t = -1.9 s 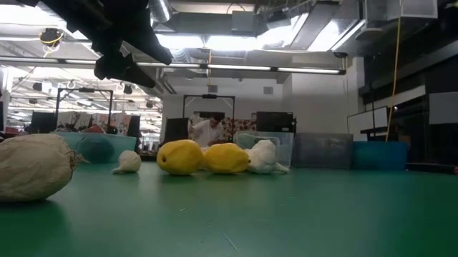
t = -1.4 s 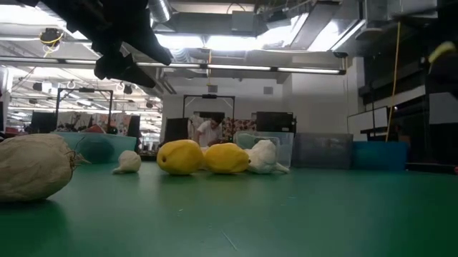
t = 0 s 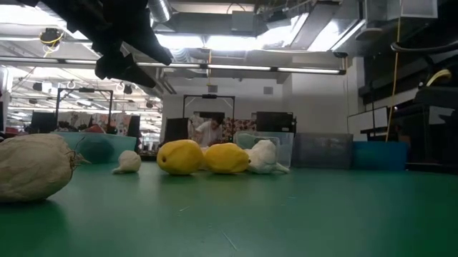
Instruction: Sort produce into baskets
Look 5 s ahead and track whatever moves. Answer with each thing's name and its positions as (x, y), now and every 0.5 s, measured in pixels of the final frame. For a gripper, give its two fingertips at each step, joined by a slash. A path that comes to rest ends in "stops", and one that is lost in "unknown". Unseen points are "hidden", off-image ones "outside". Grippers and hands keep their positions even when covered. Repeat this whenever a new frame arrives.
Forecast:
robot's right gripper: outside outside outside outside outside outside (317, 69)/(311, 76) (271, 127)/(269, 121) (264, 162)/(263, 153) (263, 175)/(261, 167) (267, 171)/(265, 166)

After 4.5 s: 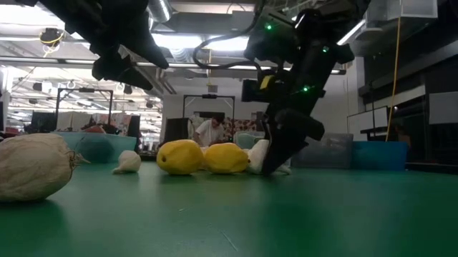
white garlic bulb: (265, 158) (269, 157) (286, 115) (300, 85) (306, 109) (308, 130) (310, 151) (310, 155) stops
robot's left gripper: (152, 88)/(166, 69) (151, 89)/(166, 70) (151, 89)/(166, 70) (151, 89)/(166, 70) (151, 90)/(165, 70) (150, 90)/(165, 71) (150, 90)/(165, 71) (150, 90)/(165, 71) (146, 93)/(161, 76) stops
robot's right gripper: (263, 175)/(261, 167) (267, 171)/(265, 166) (291, 131)/(285, 129) (297, 90)/(302, 89) (295, 117)/(306, 118) (298, 136)/(310, 136) (294, 135)/(309, 135) (266, 89)/(276, 102) (265, 75)/(257, 88) (261, 137)/(257, 136) (257, 154)/(256, 150)

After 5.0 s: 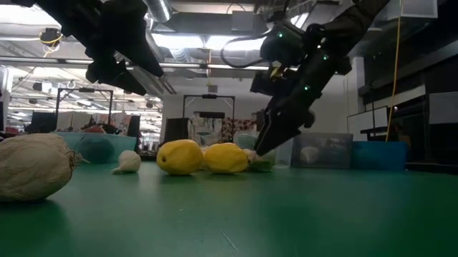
green vegetable: (260, 166) (260, 166) (263, 159) (266, 153) hidden hidden hidden hidden hidden hidden hidden
robot's left gripper: (146, 93)/(162, 76) (146, 93)/(162, 76) (146, 93)/(162, 76) (146, 93)/(162, 76) (146, 93)/(162, 76) (146, 93)/(161, 76) (146, 93)/(161, 76) (154, 79)/(164, 56) (152, 79)/(159, 54) (121, 56)/(104, 5) (39, 76)/(12, 27)
robot's right gripper: (257, 154)/(256, 150) (256, 173)/(256, 167) (258, 173)/(258, 169) (262, 165)/(262, 164) (281, 115)/(280, 117) outside/(407, 4) outside outside outside outside outside

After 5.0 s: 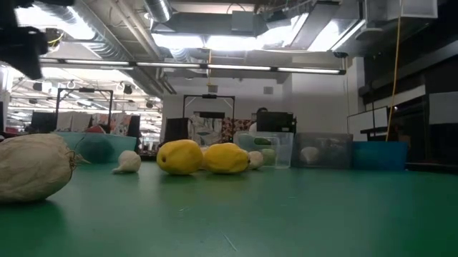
robot's left gripper: (39, 76)/(12, 27) outside outside outside outside outside (14, 7)/outside outside outside outside outside
robot's right gripper: outside outside outside outside outside outside (360, 46)/(358, 54) (249, 74)/(250, 79) (225, 106)/(231, 110) (213, 134)/(223, 134) (213, 149)/(223, 148)

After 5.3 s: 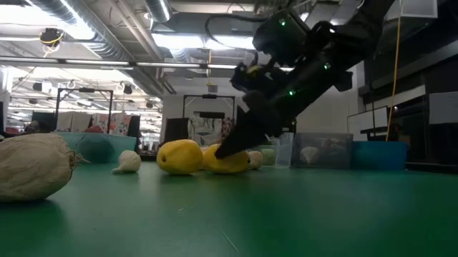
yellow lemon: (226, 158) (226, 158) (218, 129) (253, 46) (287, 35) (313, 55) (348, 86) (378, 109) (378, 128) hidden hidden
robot's left gripper: outside outside outside (80, 10)/outside outside outside outside (89, 9)/outside (89, 28)/outside (95, 46)/(73, 18) (97, 52)/(75, 25)
robot's right gripper: (215, 155)/(225, 154) (217, 168)/(224, 166) (207, 140)/(213, 142) (240, 50)/(241, 59) (280, 31)/(280, 38) (303, 61)/(306, 64) (338, 87)/(348, 88) (374, 114)/(390, 112) (359, 130)/(379, 129) (304, 80)/(310, 95) (270, 41)/(265, 61)

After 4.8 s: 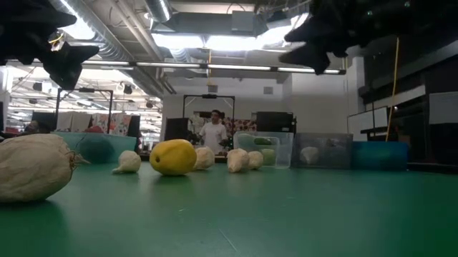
yellow lemon: (173, 157) (173, 157) (173, 157) (176, 157) (179, 157) (188, 157) (188, 157) (220, 95) (292, 93) (339, 120) hidden
robot's left gripper: (97, 49)/(75, 21) (97, 60)/(77, 34) (97, 61)/(77, 35) (98, 62)/(78, 36) (98, 62)/(78, 36) (99, 62)/(79, 37) stops
robot's right gripper: (284, 41)/(280, 61) (224, 63)/(222, 78) (176, 72)/(176, 82) (158, 117)/(160, 119) (163, 149)/(167, 147) (172, 161)/(176, 159) (174, 161)/(178, 160) (206, 96)/(205, 100) (281, 89)/(285, 90) (331, 127)/(343, 124) (347, 132)/(362, 130)

